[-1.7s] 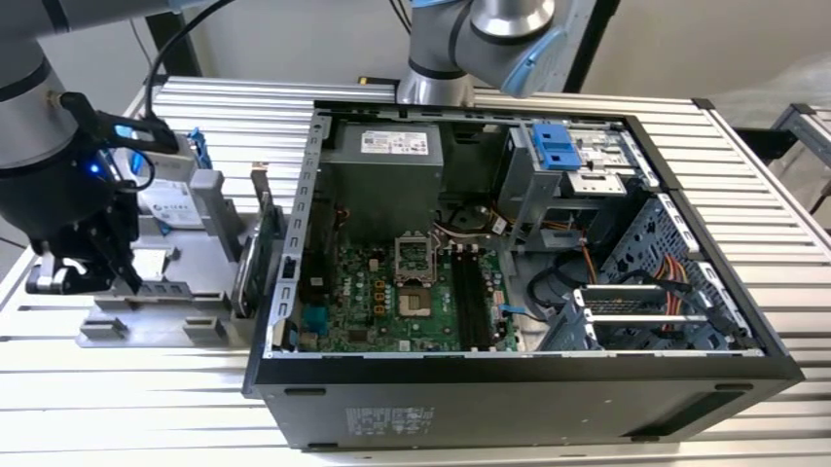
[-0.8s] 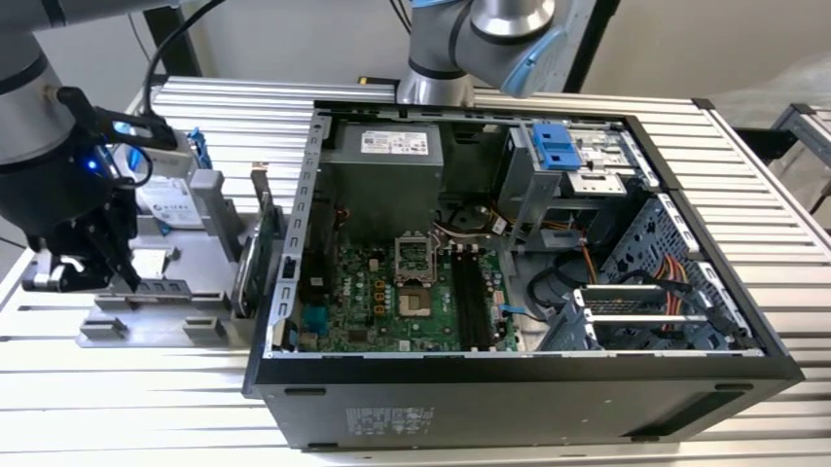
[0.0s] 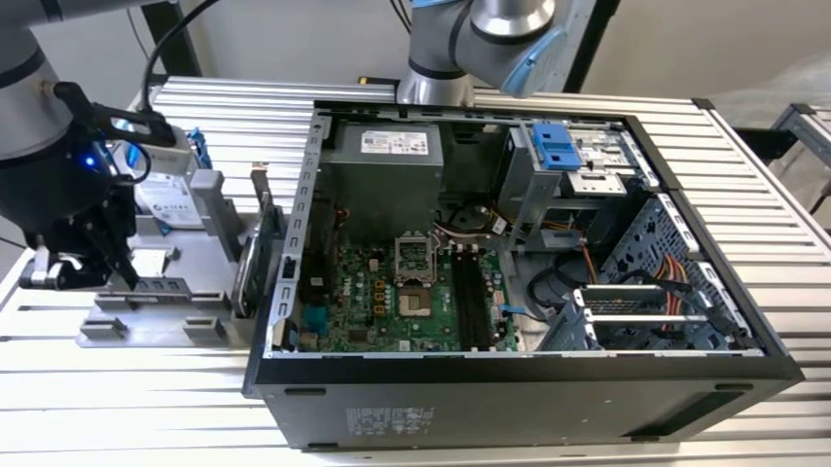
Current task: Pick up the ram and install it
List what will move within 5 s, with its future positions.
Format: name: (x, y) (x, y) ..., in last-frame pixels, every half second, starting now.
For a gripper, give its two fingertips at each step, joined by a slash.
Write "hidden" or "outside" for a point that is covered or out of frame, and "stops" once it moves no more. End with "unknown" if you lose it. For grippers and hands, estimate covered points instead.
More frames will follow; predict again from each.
RAM stick: (121, 285) (120, 284) (118, 283) (117, 282) (116, 280) (114, 278) (111, 276) (109, 274) (108, 272) stops
gripper: (125, 283)/(125, 283) (124, 282)/(124, 282) (124, 281)/(124, 281) (123, 280)/(123, 280) (121, 278)/(121, 278) (119, 276)/(119, 276) (118, 273)/(118, 273) (116, 271)/(116, 271) (115, 269)/(115, 269) stops

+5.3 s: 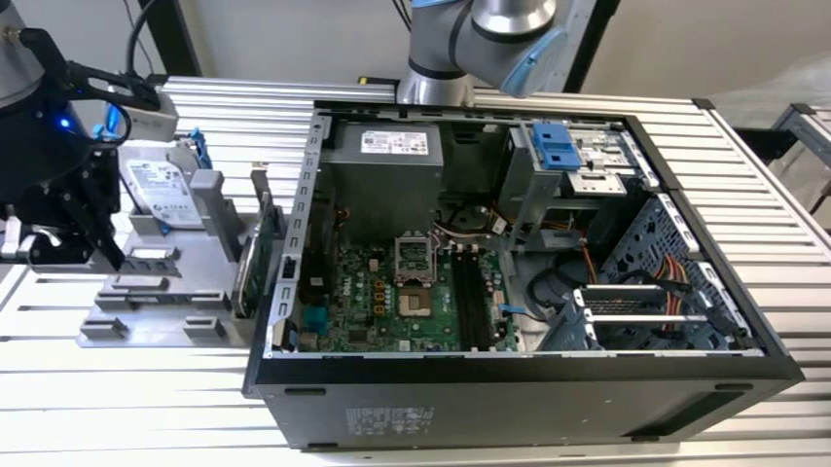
RAM stick: (104, 266) (102, 264) (100, 262) (99, 260) (97, 258) (95, 256) (93, 254) (92, 253) (90, 250) stops
gripper: (111, 264)/(111, 264) (109, 262)/(109, 262) (107, 260)/(107, 260) (106, 257)/(106, 257) (103, 254)/(103, 254) (102, 252)/(102, 252) (101, 251)/(101, 251) (100, 249)/(100, 249) (98, 247)/(98, 247) stops

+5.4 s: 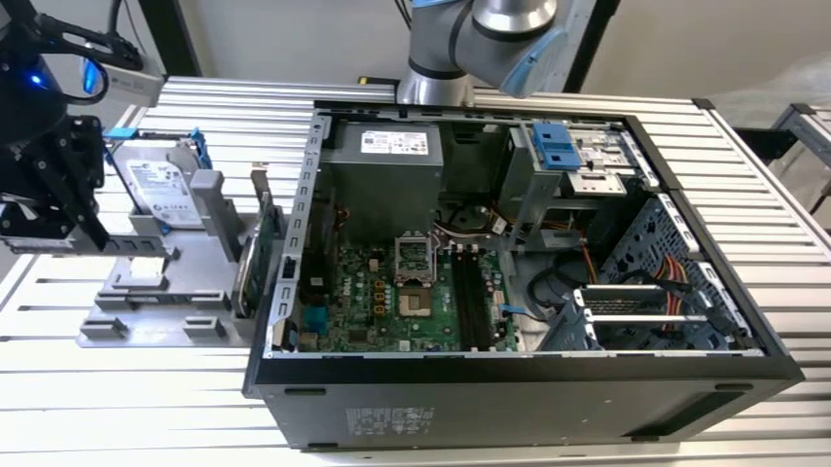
RAM stick: (86, 245) (86, 245) (86, 244) (87, 244) (88, 242) (89, 238) (89, 233) (89, 229) (90, 226) stops
gripper: (94, 242)/(94, 242) (94, 241)/(94, 241) (93, 241)/(93, 241) (94, 241)/(94, 241) (99, 241)/(99, 241) (109, 241)/(109, 241) (106, 234)/(106, 234) (100, 226)/(100, 226) (98, 222)/(98, 222) stops

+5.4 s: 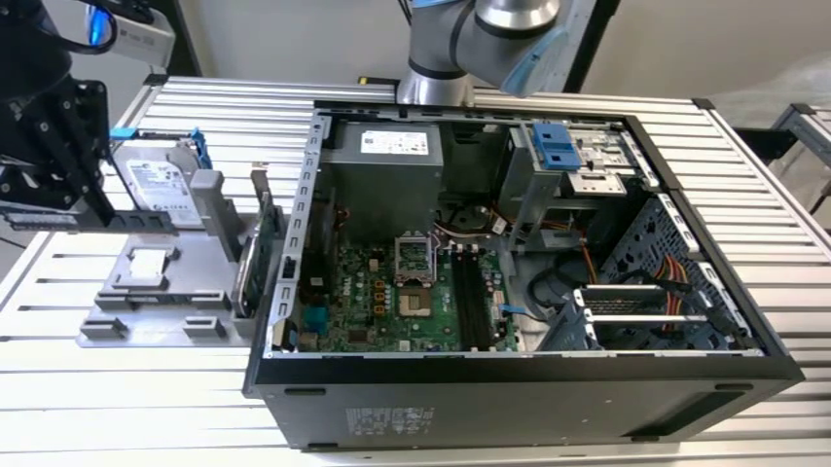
RAM stick: (90, 221) (90, 219) (91, 218) (92, 217) (92, 216) (92, 214) (93, 213) (98, 211) (105, 210) (112, 210) (118, 210)
gripper: (100, 217)/(100, 217) (101, 216)/(101, 216) (102, 215)/(102, 215) (104, 214)/(104, 214) (106, 213)/(106, 213) (106, 211)/(106, 211) (106, 209)/(106, 209) (111, 208)/(111, 208) (118, 208)/(118, 208) (125, 207)/(125, 207) (132, 207)/(132, 207)

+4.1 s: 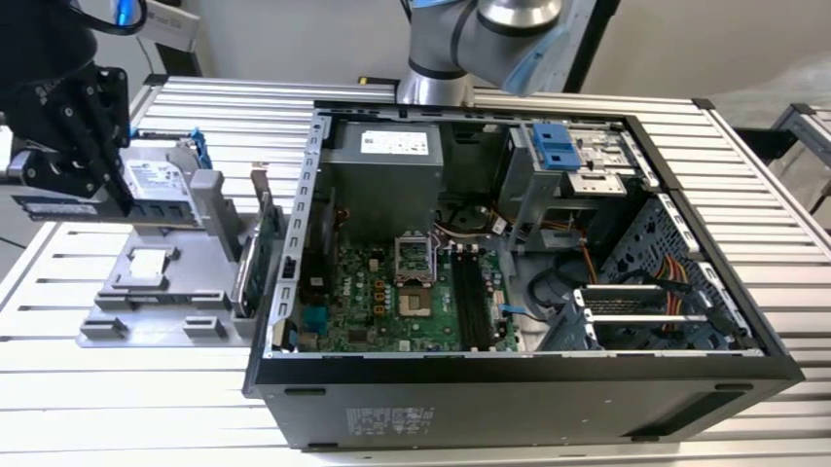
RAM stick: (106, 210) (113, 210) (119, 210) (126, 209) (132, 209) (138, 209) (145, 209) (152, 209) (159, 208) (169, 208) (179, 207)
gripper: (119, 207)/(119, 207) (127, 207)/(127, 207) (133, 207)/(133, 207) (140, 206)/(140, 206) (146, 206)/(146, 206) (151, 206)/(151, 206) (157, 206)/(157, 206) (164, 205)/(164, 205) (172, 205)/(172, 205) (181, 204)/(181, 204) (192, 204)/(192, 204)

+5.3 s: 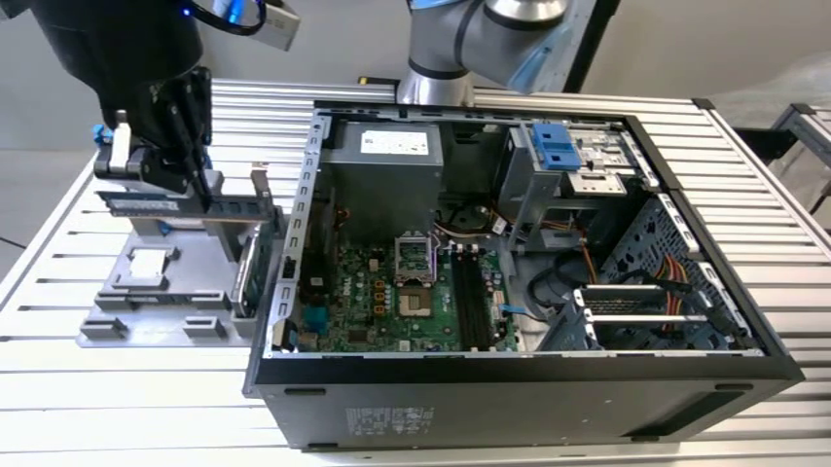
RAM stick: (186, 206) (197, 206) (208, 206) (217, 206) (226, 206) (233, 204) (239, 203) (244, 202) (248, 201) (252, 200) (255, 200)
gripper: (199, 204)/(199, 204) (210, 203)/(210, 203) (221, 203)/(221, 203) (232, 203)/(232, 203) (241, 203)/(241, 203) (248, 201)/(248, 201) (254, 200)/(254, 200) (258, 199)/(258, 199) (263, 198)/(263, 198) (267, 198)/(267, 198) (272, 197)/(272, 197)

